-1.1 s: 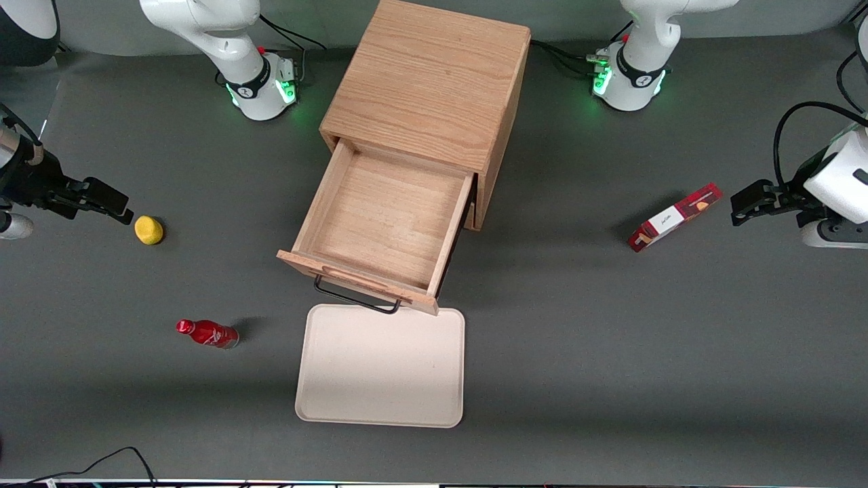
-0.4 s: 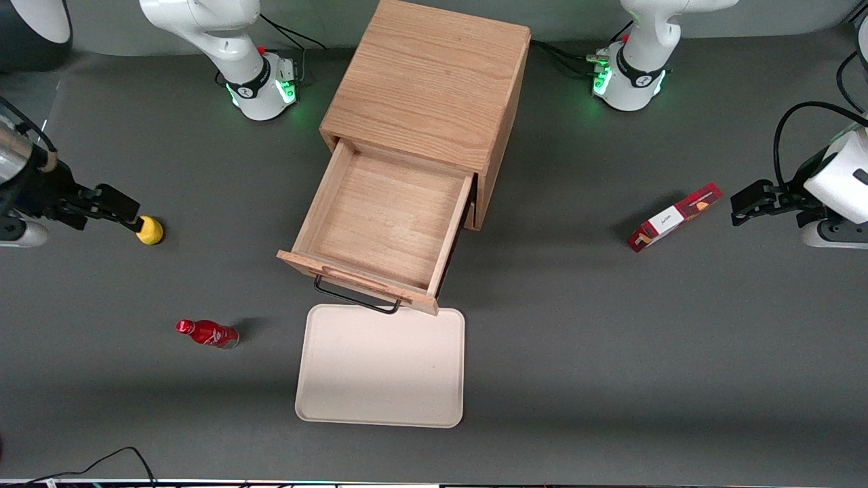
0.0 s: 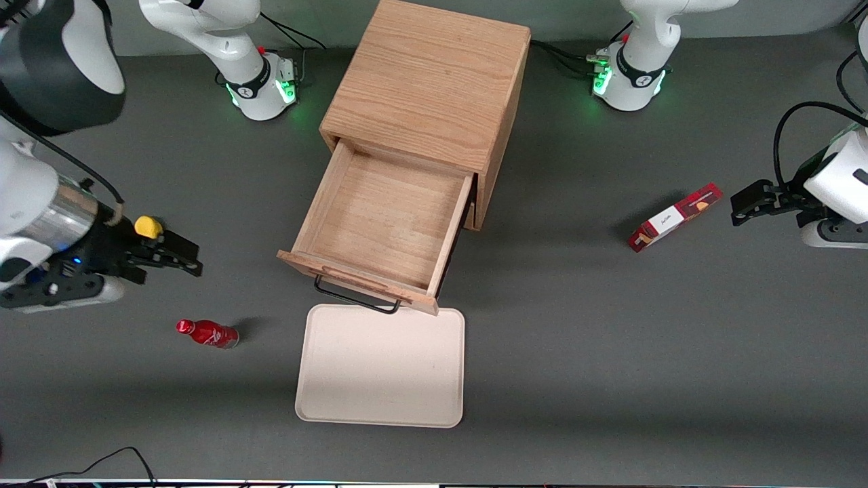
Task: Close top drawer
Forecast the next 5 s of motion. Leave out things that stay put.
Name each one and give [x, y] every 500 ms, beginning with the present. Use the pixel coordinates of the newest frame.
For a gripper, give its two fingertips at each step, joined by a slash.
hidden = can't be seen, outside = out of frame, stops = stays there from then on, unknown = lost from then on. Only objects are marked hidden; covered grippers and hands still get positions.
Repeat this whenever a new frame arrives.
wooden top drawer: [384, 221] [384, 221] [384, 221] [384, 221] [384, 221] [384, 221] [385, 218] [391, 203] [398, 182] [406, 162] [412, 145]
gripper: [149, 281]/[201, 273] [234, 334]/[281, 307] [298, 334]/[330, 298] [302, 330]/[328, 291] [316, 327]/[340, 288] [322, 327]/[346, 289] [326, 327]/[350, 290] [335, 312]/[359, 274] [345, 290]/[369, 253] [352, 267]/[375, 231] [362, 249]/[384, 213]

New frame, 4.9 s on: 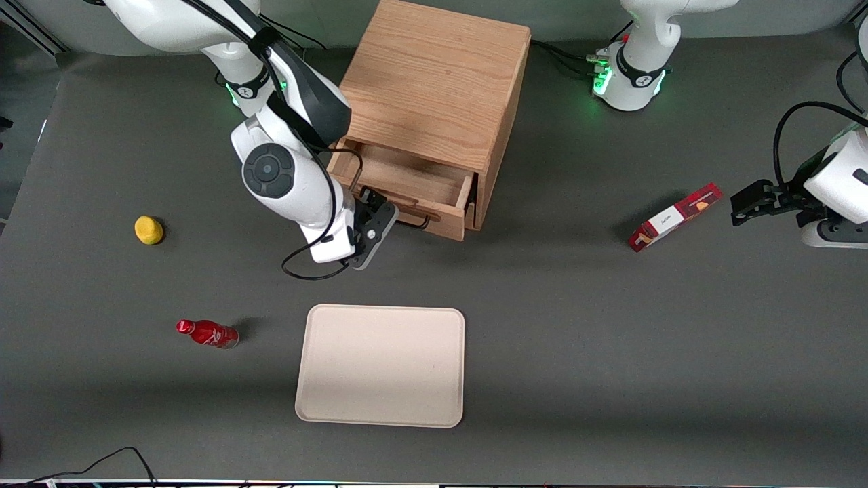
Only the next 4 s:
wooden top drawer: [411, 148] [416, 132] [420, 121] [422, 116] stops
gripper: [359, 253]/[382, 217] [370, 237]/[393, 202] [376, 226]/[399, 191] [378, 220]/[401, 185] [379, 217]/[402, 182] [377, 207]/[401, 170] [334, 220]/[366, 183] [197, 229]/[243, 201] [114, 204]/[166, 193]

